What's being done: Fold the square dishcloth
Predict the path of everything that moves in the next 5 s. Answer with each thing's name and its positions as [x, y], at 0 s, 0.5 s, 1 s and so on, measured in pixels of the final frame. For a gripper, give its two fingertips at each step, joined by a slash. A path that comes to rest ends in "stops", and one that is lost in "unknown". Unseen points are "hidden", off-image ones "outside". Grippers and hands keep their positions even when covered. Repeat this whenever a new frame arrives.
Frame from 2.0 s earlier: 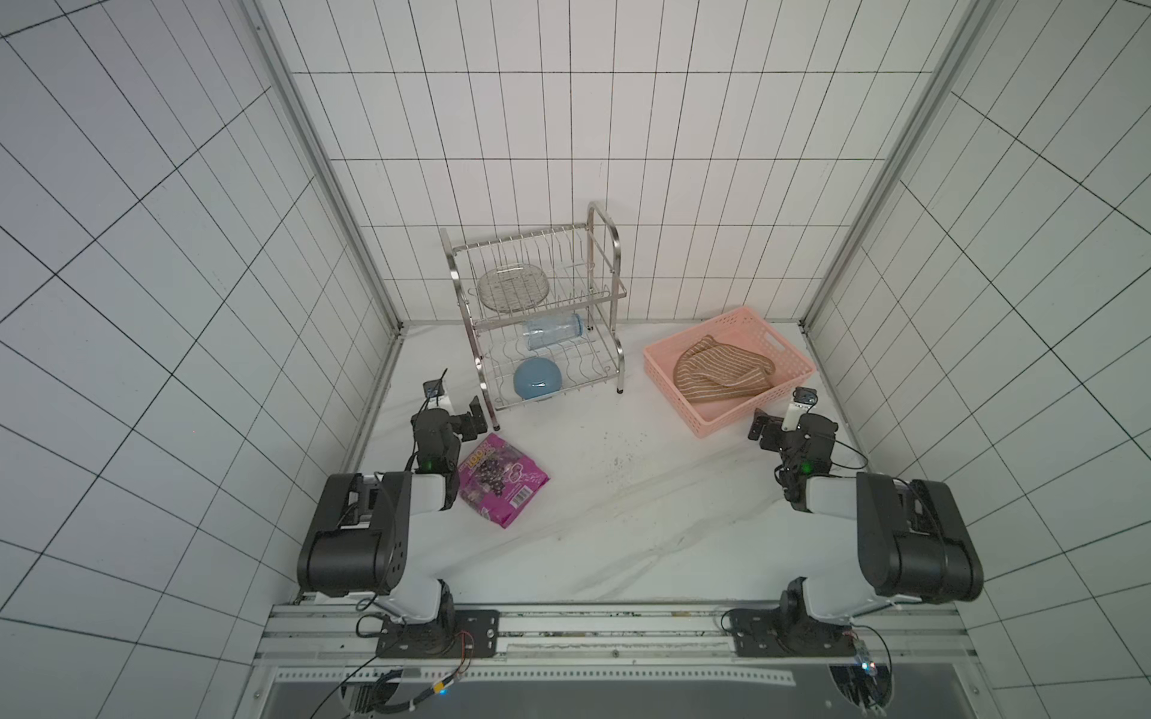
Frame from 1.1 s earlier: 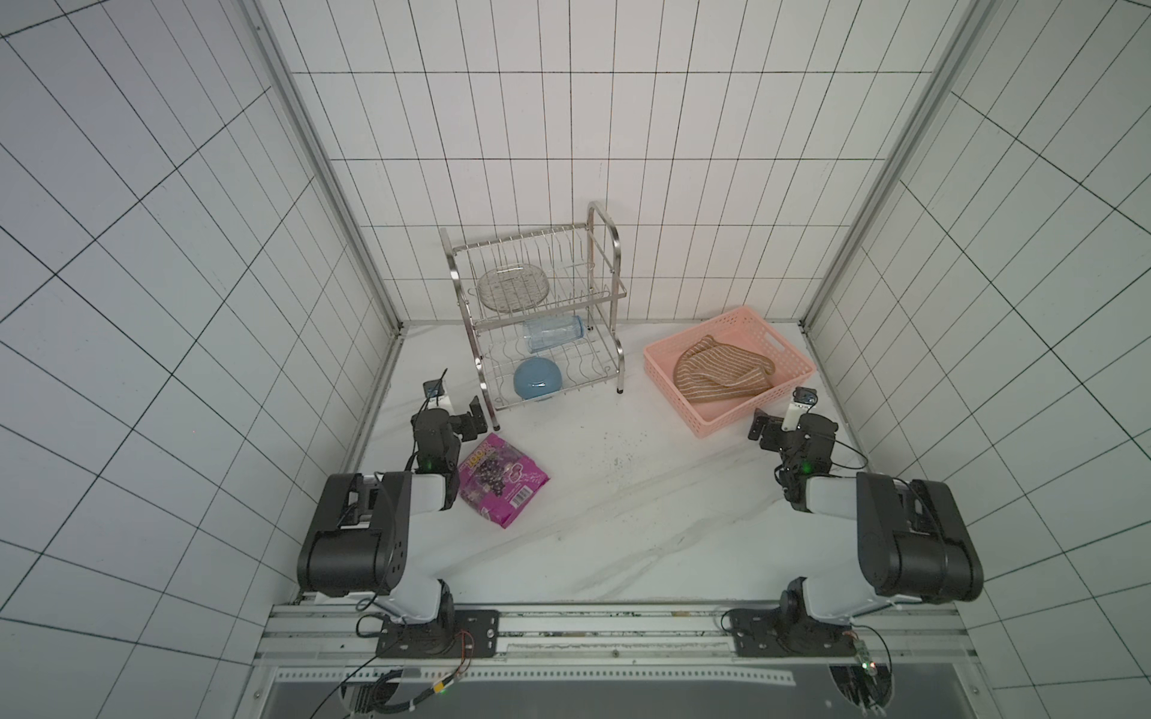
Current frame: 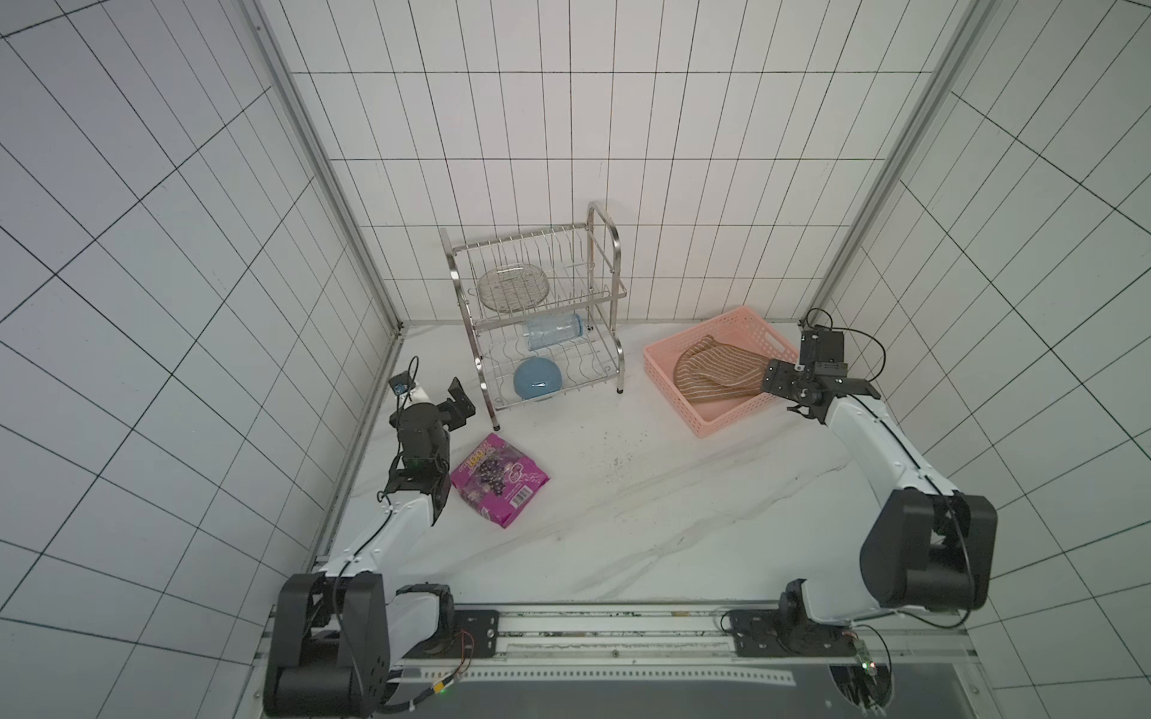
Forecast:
brown striped dishcloth: [721, 370] [721, 370] [721, 370] [721, 370] [721, 370] [721, 370] [721, 370] [721, 370] [729, 361] [665, 372] [626, 443]
robot's left gripper: [413, 400]/[455, 381] [474, 398]/[516, 389] [492, 392]/[535, 386] [495, 393]/[538, 387] [498, 391]/[540, 385] [497, 392]/[539, 386] [497, 391]/[540, 385] [498, 389]/[541, 382] [497, 385]/[540, 377] [480, 380]/[524, 367] [471, 382]/[516, 367]
robot's right gripper: [773, 375]/[815, 388] [767, 374]/[803, 389] [767, 378]/[799, 392] [762, 366]/[789, 378] [755, 369]/[767, 375] [762, 356]/[762, 356] [750, 359]/[768, 366] [750, 370]/[751, 370] [736, 314]/[737, 315] [654, 334]/[654, 334] [634, 405]/[635, 405]

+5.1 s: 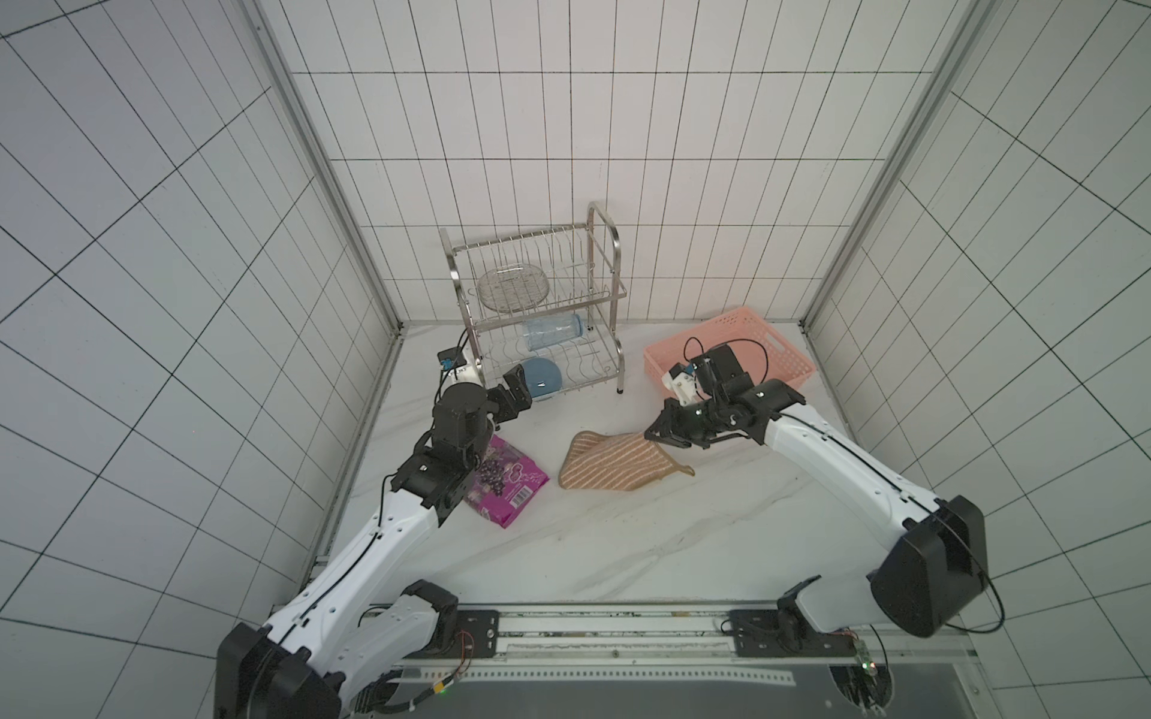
brown striped dishcloth: [621, 460] [644, 494] [644, 498] [644, 498] [644, 498] [643, 497] [639, 495] [636, 490] [635, 489] [635, 489] [634, 479]
robot's left gripper: [475, 383]/[519, 368] [501, 387]/[543, 375] [539, 427]/[577, 421] [566, 445]/[598, 441] [580, 452]/[604, 450] [590, 455]/[593, 455] [588, 447]/[589, 447] [595, 438]/[596, 439] [592, 438]/[593, 438] stops
robot's right gripper: [646, 435]/[647, 436] [690, 493]/[707, 497] [689, 460]/[708, 464] [677, 456]/[695, 458] [674, 454]/[691, 455] [679, 454]/[684, 454] [684, 448]/[685, 448] [670, 451]/[689, 451] [662, 449]/[682, 448] [662, 448]/[670, 447] [672, 443]/[672, 443]

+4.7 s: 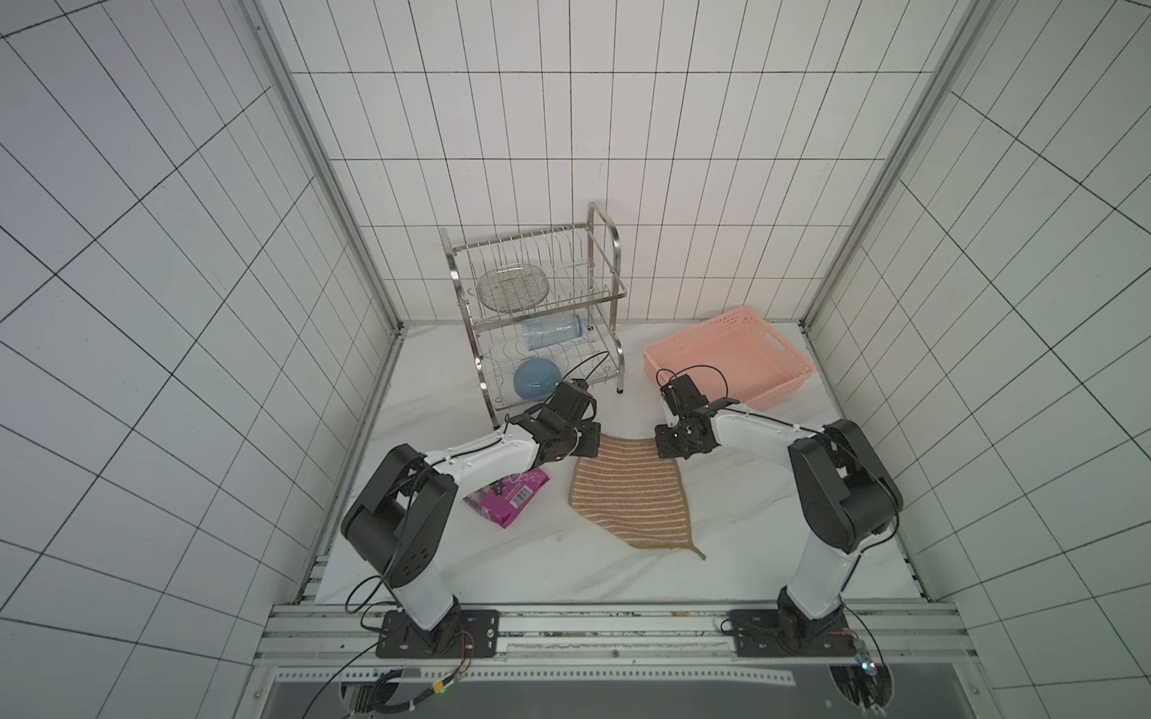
brown striped dishcloth: [635, 489] [633, 473] [634, 477] [643, 487] [649, 482] [652, 468] [659, 491] [657, 511] [649, 489] [651, 479] [656, 490]
robot's left gripper: [591, 439]/[592, 439] [580, 426]/[581, 426] [580, 427]/[582, 427] [582, 448]/[583, 448] [595, 440]/[597, 440] [600, 428]/[601, 428] [597, 461]/[598, 461] [594, 470]/[595, 469] [595, 432]/[595, 431] [597, 433]/[598, 433] [605, 446]/[606, 446]
robot's right gripper: [666, 448]/[666, 448] [679, 424]/[680, 424] [696, 443]/[696, 443] [712, 466]/[712, 466] [712, 445]/[712, 445] [715, 431]/[716, 431] [729, 473]/[729, 473] [718, 481]/[718, 481] [700, 430]/[700, 430] [700, 431]/[701, 431] [707, 442]/[707, 442]

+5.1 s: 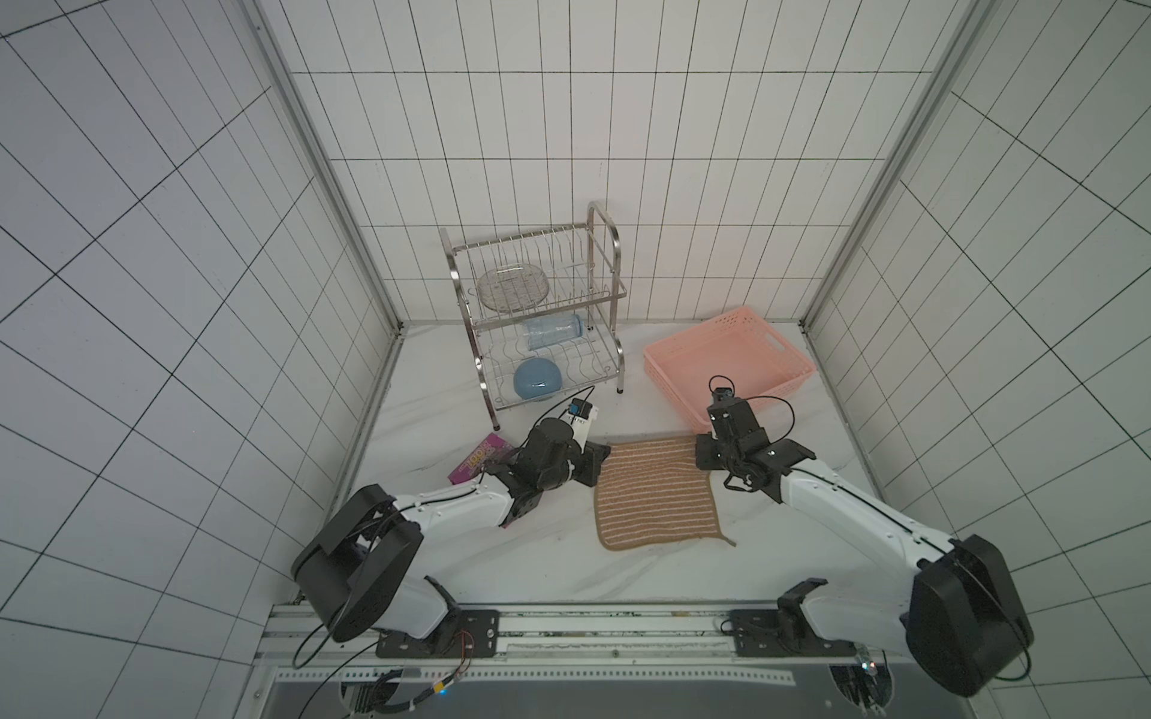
brown striped dishcloth: [656, 491] [658, 500] [658, 514] [659, 519] [661, 525] [662, 530] [662, 530] [662, 530] [662, 530] [663, 527] [661, 519]
robot's left gripper: [607, 450]/[608, 450] [610, 462]/[611, 462] [611, 488]/[612, 489] [614, 523]/[624, 532] [615, 523]/[628, 536] [595, 515]/[612, 519] [594, 550]/[610, 552] [595, 558]/[610, 559] [603, 559]/[604, 559] [605, 556]/[607, 556] [610, 536]/[611, 536]
robot's right gripper: [708, 443]/[708, 443] [714, 454]/[715, 454] [717, 491]/[718, 491] [715, 502]/[729, 505] [714, 500]/[732, 505] [717, 521]/[731, 526] [719, 548]/[736, 556] [717, 548]/[737, 558] [713, 551]/[729, 560] [714, 543]/[715, 543] [717, 525]/[718, 526]

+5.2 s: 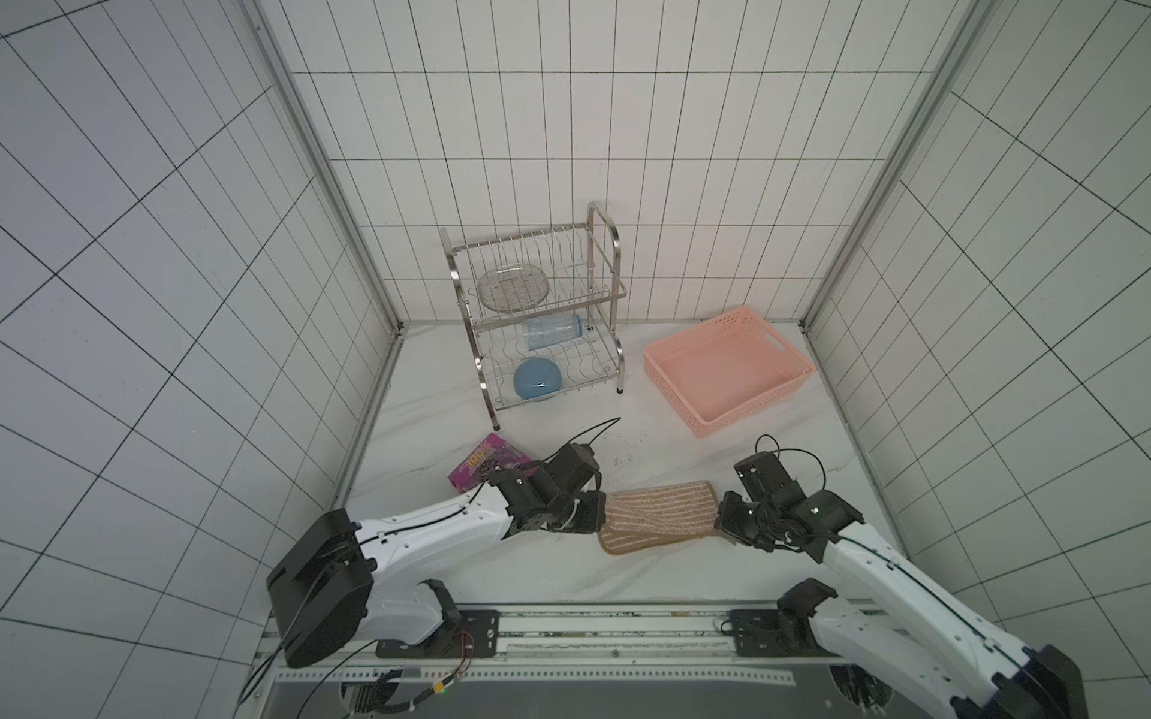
robot's left gripper: [603, 520]/[604, 520] [601, 511]/[602, 511] [600, 531]/[601, 531] [603, 534]/[604, 534] [588, 534]/[603, 534] [618, 499]/[629, 500] [605, 513]/[613, 513] [604, 508]/[617, 508] [601, 506]/[615, 506] [593, 523]/[602, 523] [596, 522]/[603, 522]
robot's right gripper: [718, 523]/[719, 523] [718, 506]/[719, 506] [716, 516]/[719, 517] [717, 522]/[723, 524] [721, 513]/[735, 519] [703, 492]/[713, 497] [697, 496]/[707, 501] [701, 488]/[720, 496] [713, 511]/[733, 521] [710, 514]/[720, 521] [713, 513]/[714, 514]

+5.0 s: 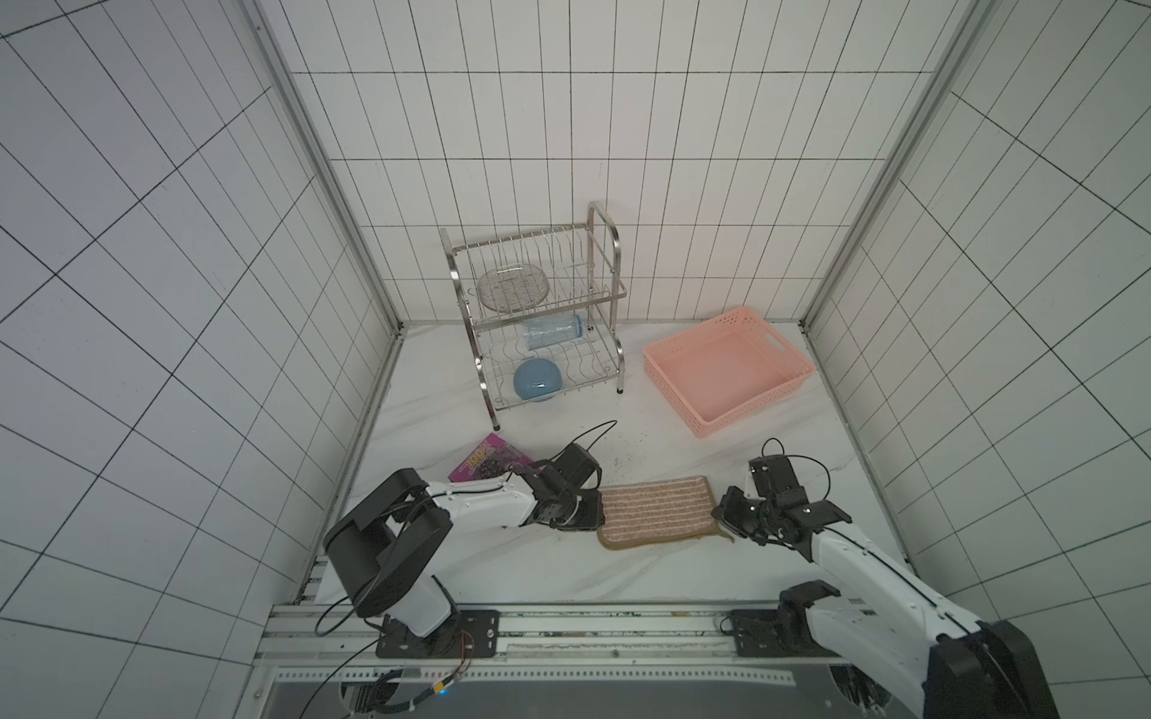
robot's right gripper: [713, 513]/[714, 514] [710, 506]/[717, 511] [714, 517]/[734, 531] [706, 515]/[729, 538] [700, 508]/[718, 530] [699, 508]/[709, 519] [702, 510]/[709, 516] [701, 495]/[717, 505] [702, 496]/[703, 496] [707, 481]/[708, 481] [699, 477]/[700, 477]

